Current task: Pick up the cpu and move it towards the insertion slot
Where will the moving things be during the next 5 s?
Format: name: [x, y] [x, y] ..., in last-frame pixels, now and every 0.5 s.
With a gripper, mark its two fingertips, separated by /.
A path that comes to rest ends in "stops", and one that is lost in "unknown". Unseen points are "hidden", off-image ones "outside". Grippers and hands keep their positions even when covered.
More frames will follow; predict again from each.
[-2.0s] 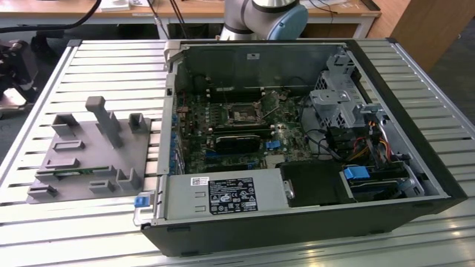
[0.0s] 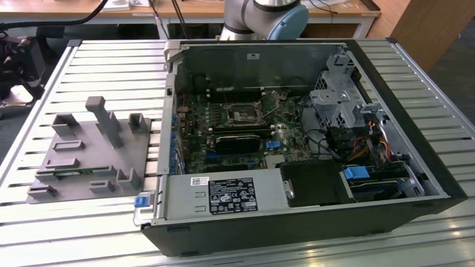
square silver CPU: [16, 96] [13, 92] [11, 89] [8, 85] [6, 82] [8, 81] [9, 81] [12, 81] [15, 81] [17, 81] [18, 79]
gripper: [36, 94]/[6, 95] [33, 91]/[3, 92] [30, 87]/outside [27, 84]/outside [25, 80]/outside [26, 80]/outside [29, 80]/outside [32, 80]/[1, 80] [35, 80]/[3, 80] [38, 80]/[8, 80] [38, 77]/[7, 78]

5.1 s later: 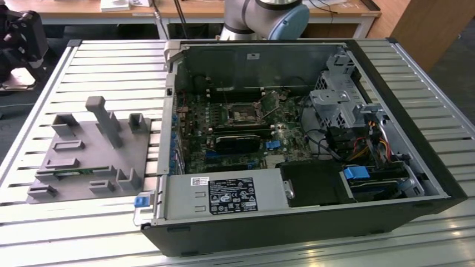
square silver CPU: [19, 79] [16, 75] [16, 73] [20, 72] [23, 72] [26, 71] [30, 71] [33, 71] [38, 71] [42, 70] [46, 70]
gripper: [38, 77]/[7, 77] [35, 73]/[4, 73] [35, 70]/[3, 71] [37, 70]/[5, 70] [41, 70]/[10, 70] [46, 70]/[14, 70] [49, 70]/[18, 70] [53, 69]/[22, 70] [58, 69]/[27, 70] [62, 69]/[30, 70] [66, 69]/[34, 70]

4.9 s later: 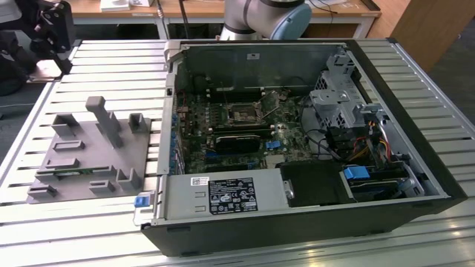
square silver CPU: [45, 70] [49, 70] [52, 70] [55, 70] [58, 70] [61, 70] [64, 70] [66, 70] [68, 70] [72, 70] [76, 70]
gripper: [65, 69]/[34, 70] [68, 69]/[37, 70] [71, 69]/[40, 69] [74, 69]/[43, 69] [77, 69]/[46, 69] [79, 69]/[49, 69] [82, 69]/[51, 69] [84, 69]/[53, 69] [87, 69]/[56, 69] [91, 69]/[60, 69] [95, 68]/[65, 69]

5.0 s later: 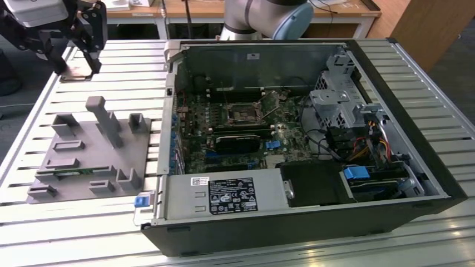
square silver CPU: [76, 70] [79, 70] [83, 70] [86, 69] [90, 69] [94, 69] [96, 69] [98, 69] [100, 69] stops
gripper: [95, 68]/[65, 69] [99, 68]/[69, 69] [102, 68]/[72, 69] [105, 68]/[75, 69] [109, 68]/[79, 68] [112, 68]/[82, 68] [114, 68]/[84, 68] [116, 68]/[86, 68] [118, 68]/[88, 68] [119, 68]/[90, 68] [121, 68]/[92, 68]

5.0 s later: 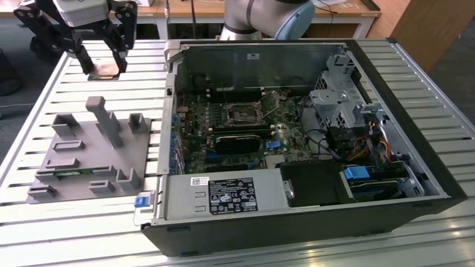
square silver CPU: [103, 69] [106, 69] [109, 69] [111, 69] [114, 69] [117, 69] [120, 68] [123, 68] [126, 68] [129, 68] [132, 67]
gripper: [121, 68]/[92, 68] [124, 68]/[94, 68] [126, 68]/[97, 68] [129, 68]/[99, 68] [131, 67]/[101, 68] [133, 67]/[104, 68] [137, 67]/[108, 68] [140, 67]/[111, 68] [143, 67]/[114, 68] [145, 67]/[116, 67] [149, 67]/[120, 67]

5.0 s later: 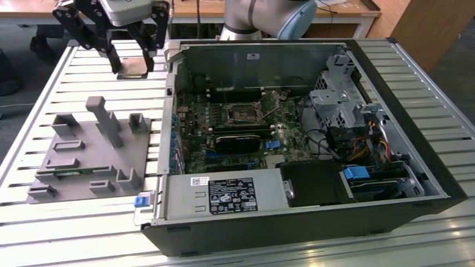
square silver CPU: [132, 67] [135, 67] [138, 67] [140, 67] [143, 67] [145, 67] [147, 67] [150, 67] [154, 67] [157, 67] [161, 67]
gripper: [149, 67]/[120, 67] [152, 67]/[123, 67] [155, 67]/[126, 67] [157, 67]/[128, 67] [159, 67]/[130, 67] [162, 67]/[133, 67] [163, 67]/[135, 67] [167, 67]/[138, 67] [170, 67]/[142, 67] [173, 66]/[145, 67] [177, 66]/[149, 67]

